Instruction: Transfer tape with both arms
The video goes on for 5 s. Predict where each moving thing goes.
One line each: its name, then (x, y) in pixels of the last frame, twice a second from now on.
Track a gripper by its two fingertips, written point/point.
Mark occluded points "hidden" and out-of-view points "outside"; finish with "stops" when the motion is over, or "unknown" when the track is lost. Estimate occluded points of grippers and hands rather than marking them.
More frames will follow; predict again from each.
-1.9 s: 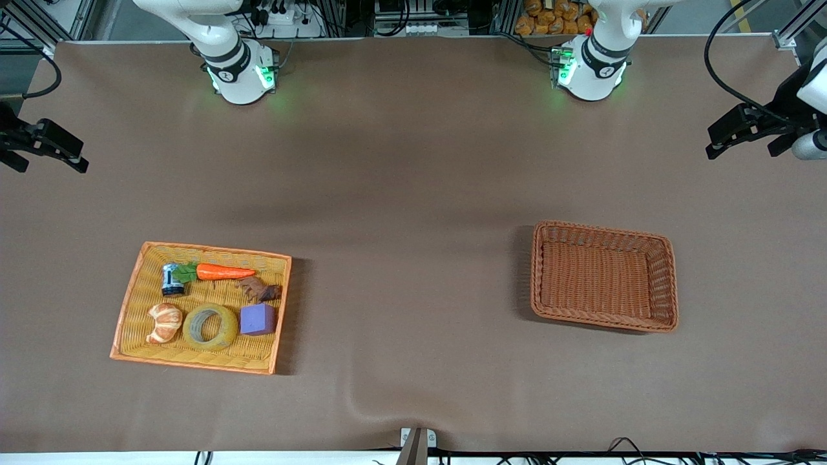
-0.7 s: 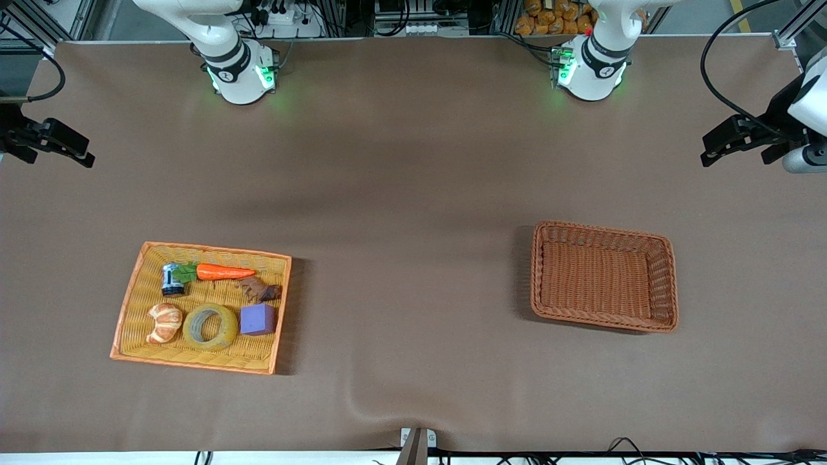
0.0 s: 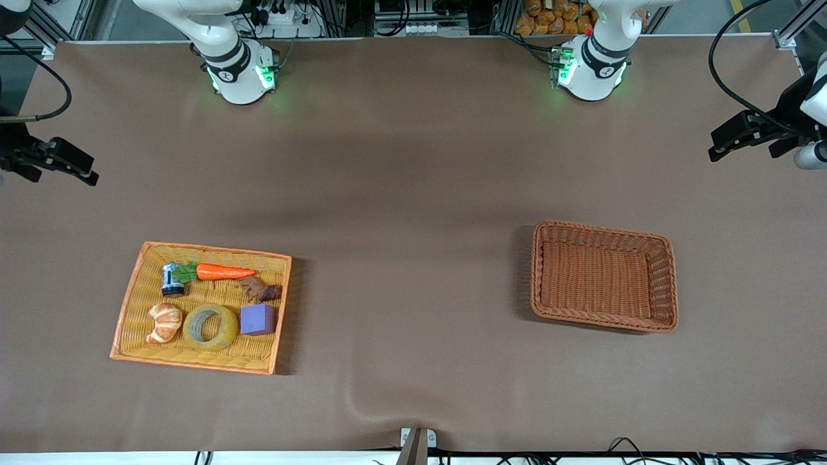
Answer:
yellow tape roll: (211, 327) (211, 327) (211, 327) (211, 327) (211, 327) (211, 327) (209, 328) (190, 336) (158, 328) (210, 301) (314, 267)
robot's left gripper: (713, 157)/(769, 153) (717, 157)/(772, 153) (715, 158)/(769, 153) (713, 159)/(767, 155) (713, 159)/(767, 155) (712, 158)/(766, 153) (710, 155)/(764, 151) (704, 154)/(758, 150) (700, 155)/(753, 151) (697, 157)/(749, 154) (692, 162)/(743, 159)
robot's right gripper: (43, 178)/(95, 181) (65, 204)/(116, 206) (97, 260)/(139, 266) (131, 283)/(163, 298) (171, 298)/(197, 320) (183, 303)/(207, 324) (197, 311)/(204, 317) (173, 324)/(180, 329) (133, 322)/(141, 326) (174, 291)/(183, 294) (285, 261)/(294, 265)

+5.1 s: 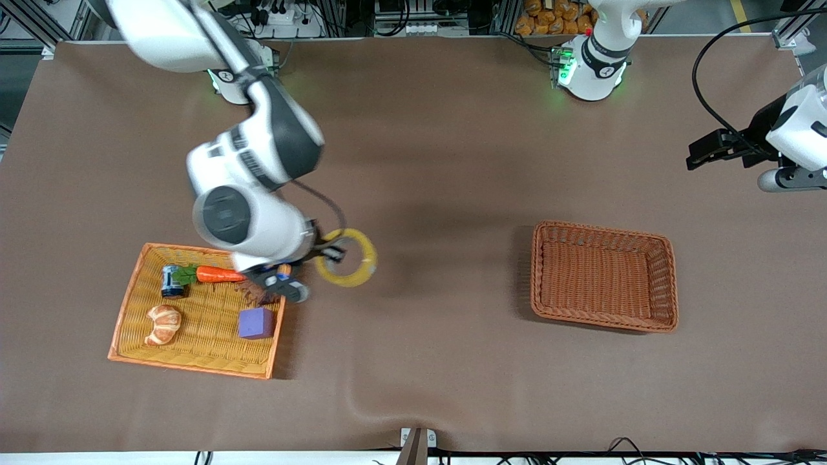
yellow tape roll: (345, 257) (403, 266) (431, 266) (437, 266) (437, 266) (437, 266) (437, 266) (437, 266) (437, 266) (459, 267) (482, 268)
robot's left gripper: (690, 165)/(742, 163) (684, 174)/(735, 172) (684, 175)/(734, 173) (673, 176)/(723, 175) (664, 173)/(713, 173) (579, 193)/(623, 185) (477, 255)/(512, 242) (436, 270)/(469, 258) (435, 262)/(466, 251) (443, 256)/(457, 252) (481, 262)/(488, 259)
robot's right gripper: (322, 246)/(330, 250) (388, 252)/(395, 256) (417, 253)/(424, 257) (407, 251)/(432, 267) (362, 260)/(393, 279) (282, 254)/(317, 269) (206, 248)/(244, 256) (172, 241)/(211, 243) (151, 218)/(194, 215) (95, 197)/(145, 195) (63, 186)/(117, 187)

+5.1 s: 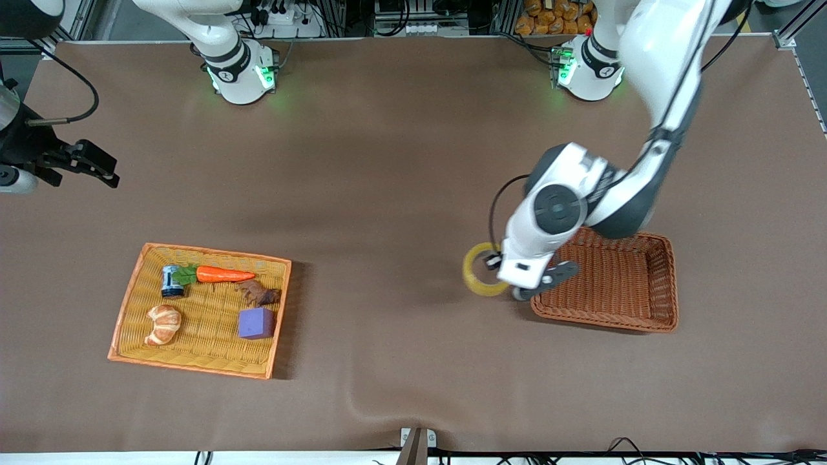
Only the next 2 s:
yellow tape roll: (488, 269) (575, 267) (607, 265) (615, 266) (616, 265)
robot's left gripper: (506, 261)/(514, 256) (593, 259)/(601, 254) (623, 258)/(631, 254) (663, 265)/(698, 252) (713, 218)/(769, 209)

